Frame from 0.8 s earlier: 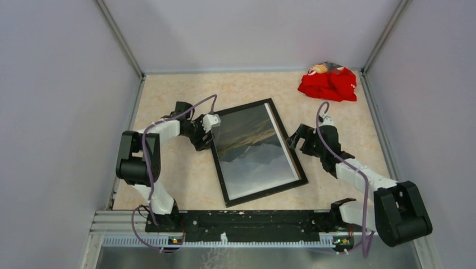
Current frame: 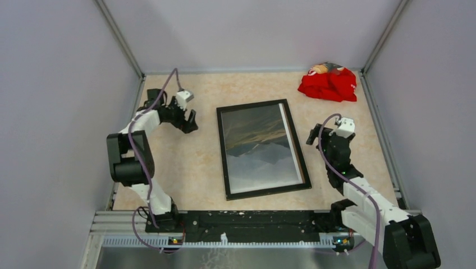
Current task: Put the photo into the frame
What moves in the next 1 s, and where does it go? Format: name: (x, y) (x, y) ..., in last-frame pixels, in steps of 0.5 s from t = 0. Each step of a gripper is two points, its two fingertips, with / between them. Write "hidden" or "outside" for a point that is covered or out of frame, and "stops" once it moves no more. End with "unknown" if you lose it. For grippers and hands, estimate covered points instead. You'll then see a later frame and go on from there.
robot's left gripper: (187, 118)/(199, 128) (188, 135)/(202, 141) (186, 128)/(202, 135)
robot's right gripper: (313, 130)/(335, 135) (331, 133)/(352, 141) (326, 127)/(347, 133)

